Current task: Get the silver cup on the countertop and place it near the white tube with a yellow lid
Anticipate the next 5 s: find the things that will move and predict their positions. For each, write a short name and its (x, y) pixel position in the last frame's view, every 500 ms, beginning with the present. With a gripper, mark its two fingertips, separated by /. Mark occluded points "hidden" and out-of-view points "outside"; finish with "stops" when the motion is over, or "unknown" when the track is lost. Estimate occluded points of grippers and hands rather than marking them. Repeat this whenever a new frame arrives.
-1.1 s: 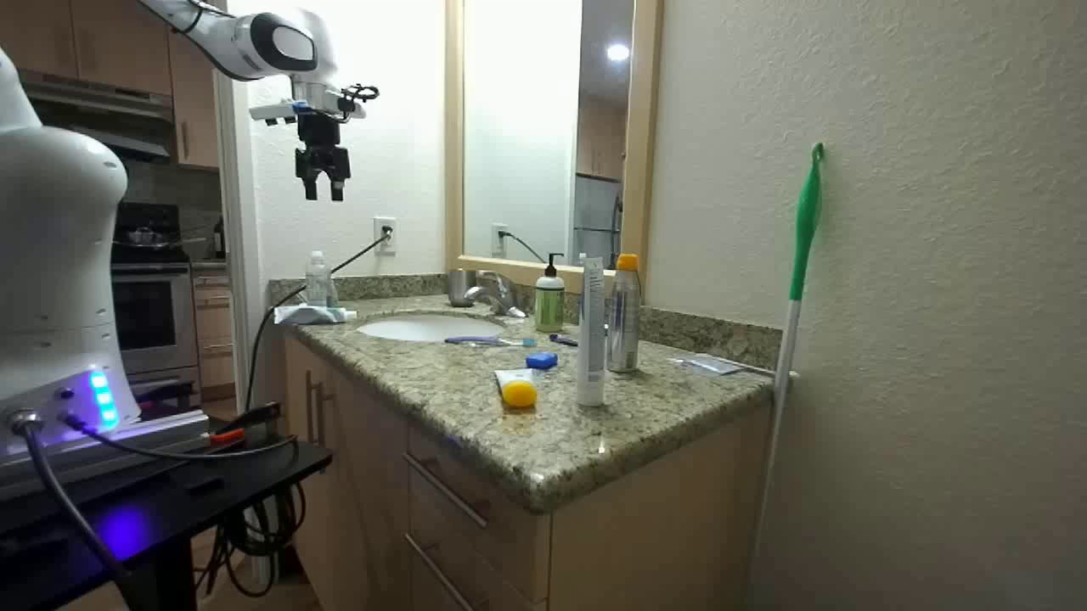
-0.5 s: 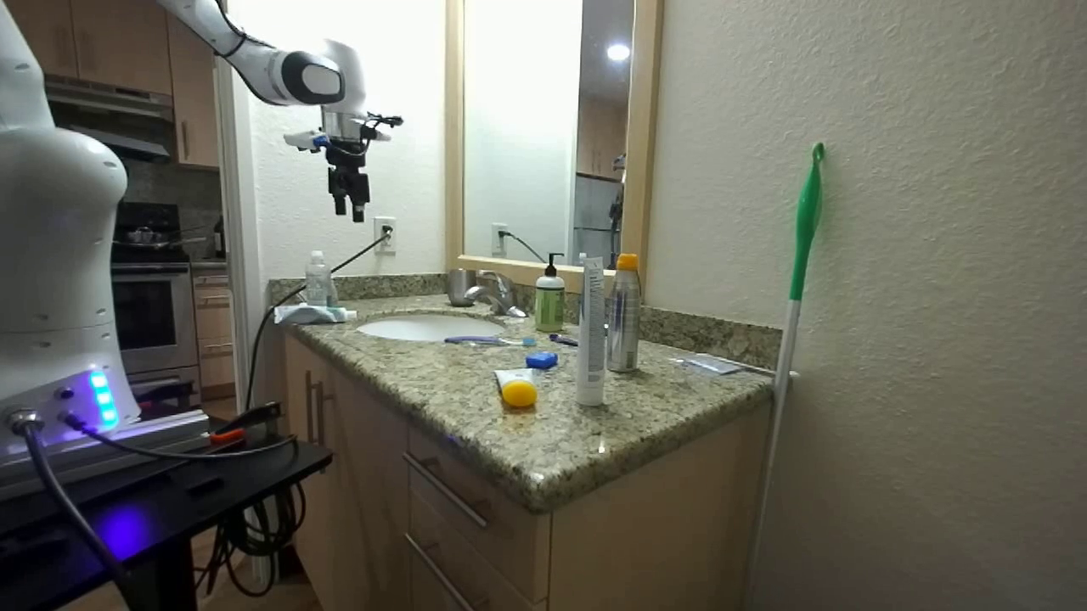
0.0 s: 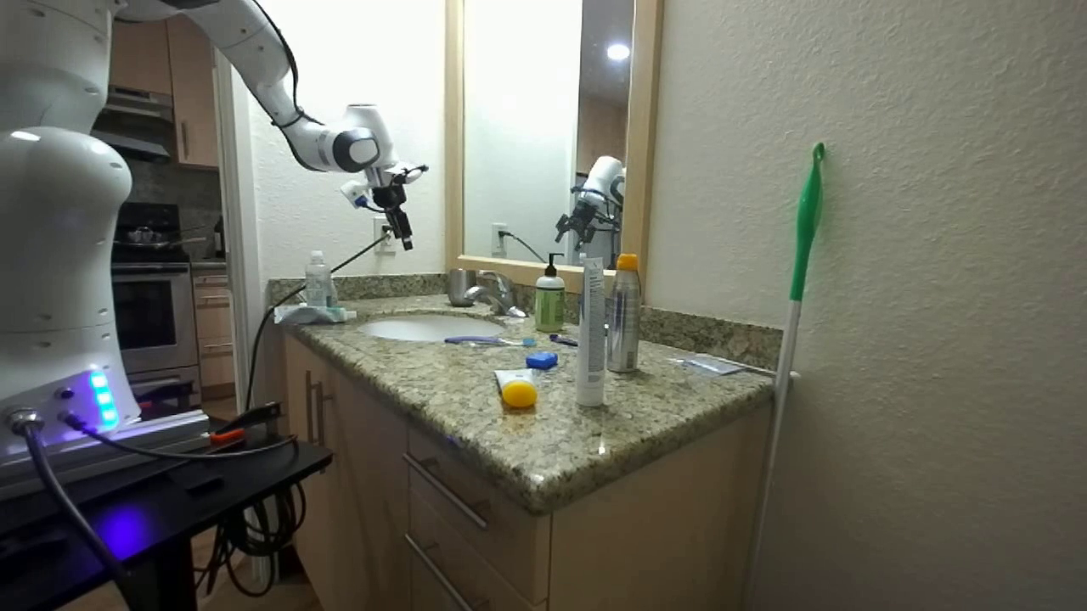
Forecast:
silver cup: (462, 287) (462, 287) (462, 287) (462, 287) (462, 287) (462, 287) (462, 287) (463, 287) (468, 286) (468, 277) (446, 248)
gripper: (409, 248)/(399, 238) (423, 250)/(418, 239) (444, 249)/(445, 235) (452, 259)/(460, 246) (443, 263)/(456, 250) (450, 277)/(463, 265) (452, 286)/(462, 274) (456, 288)/(464, 279) (461, 286)/(463, 284) (464, 277)/(465, 276) (434, 246)/(436, 246)

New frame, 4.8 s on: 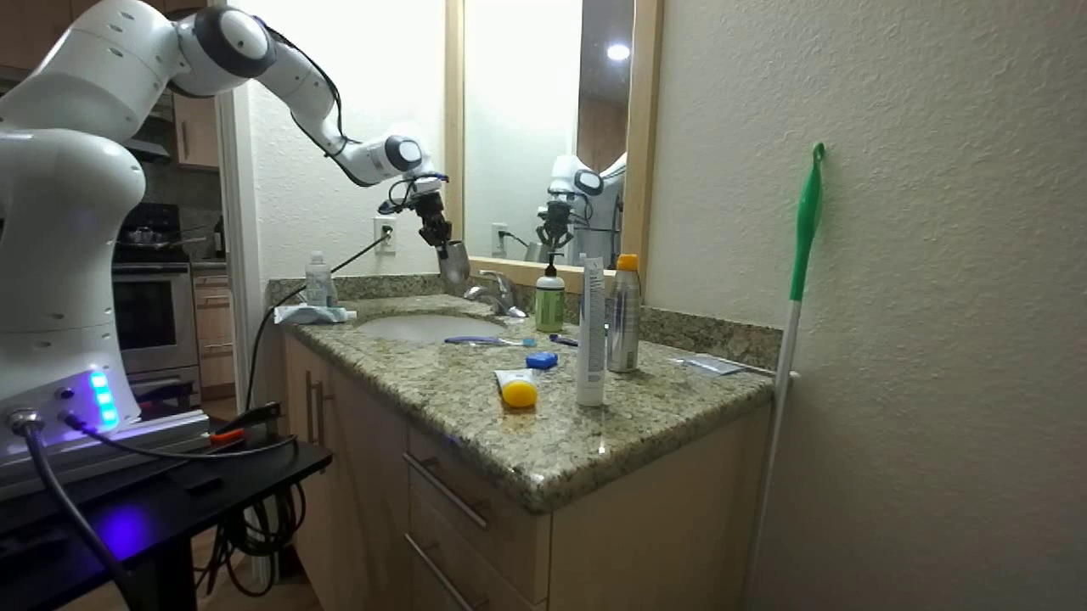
silver cup: (453, 261) (436, 228) (437, 221) (446, 220) (448, 249) (444, 283) (459, 316) (468, 332) (486, 334) stops
gripper: (445, 259)/(446, 258) (424, 227)/(425, 226) (415, 215)/(417, 215) (435, 207)/(438, 207) (425, 242)/(428, 243) (421, 272)/(424, 272) (438, 301)/(442, 302) (449, 317)/(453, 318) (465, 321)/(468, 321) (469, 319)/(473, 319) (447, 325)/(466, 329)

